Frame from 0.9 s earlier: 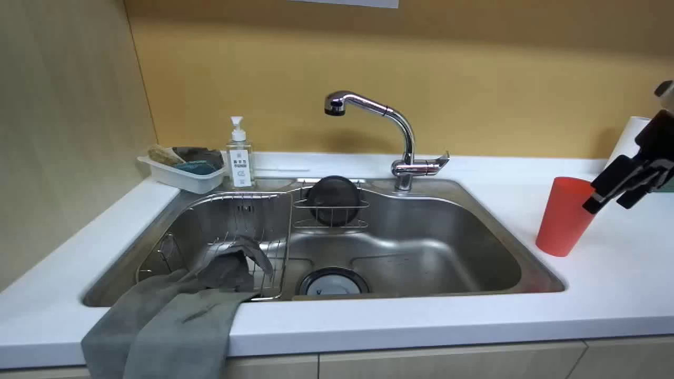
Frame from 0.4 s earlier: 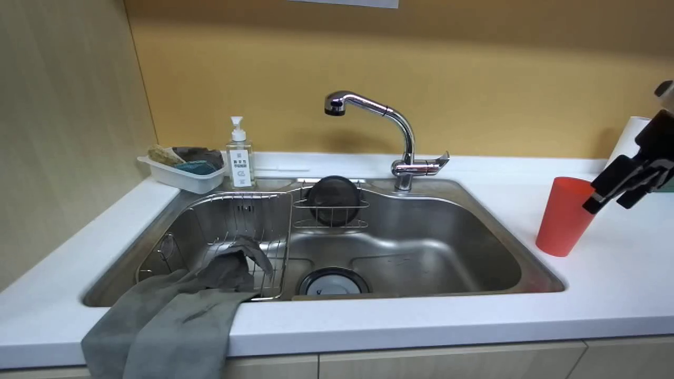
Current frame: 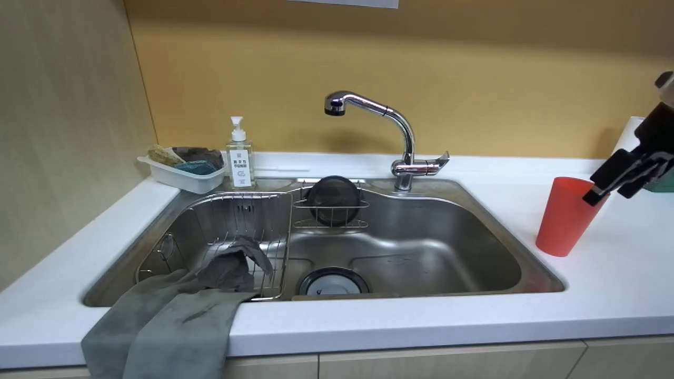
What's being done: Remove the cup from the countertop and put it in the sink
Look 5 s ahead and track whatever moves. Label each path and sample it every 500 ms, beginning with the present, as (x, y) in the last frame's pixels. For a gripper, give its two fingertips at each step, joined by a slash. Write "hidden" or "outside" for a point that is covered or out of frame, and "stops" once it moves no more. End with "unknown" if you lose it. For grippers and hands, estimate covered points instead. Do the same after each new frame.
red plastic cup: (569, 216) (569, 216) (569, 216) (569, 216) (569, 216) (569, 216) (561, 208) (527, 208) (479, 217) (438, 235) (430, 242)
gripper: (623, 195)/(591, 202) (617, 164)/(588, 175) (596, 159)/(572, 170) (580, 173)/(559, 186) (580, 185)/(559, 198) (573, 197)/(560, 205) (562, 195)/(560, 197) (529, 178)/(528, 178) (470, 193)/(469, 194) (433, 227)/(432, 228) (424, 235)/(424, 236)

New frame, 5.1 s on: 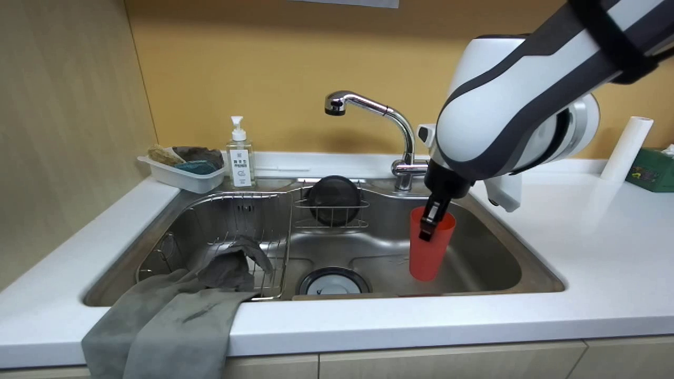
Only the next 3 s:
red plastic cup: (430, 242) (434, 244) (426, 250) (422, 257) (419, 263) stops
gripper: (425, 236)/(425, 236) (429, 238)/(428, 239) (419, 243)/(419, 244) (414, 251)/(414, 251) (412, 257)/(411, 258) stops

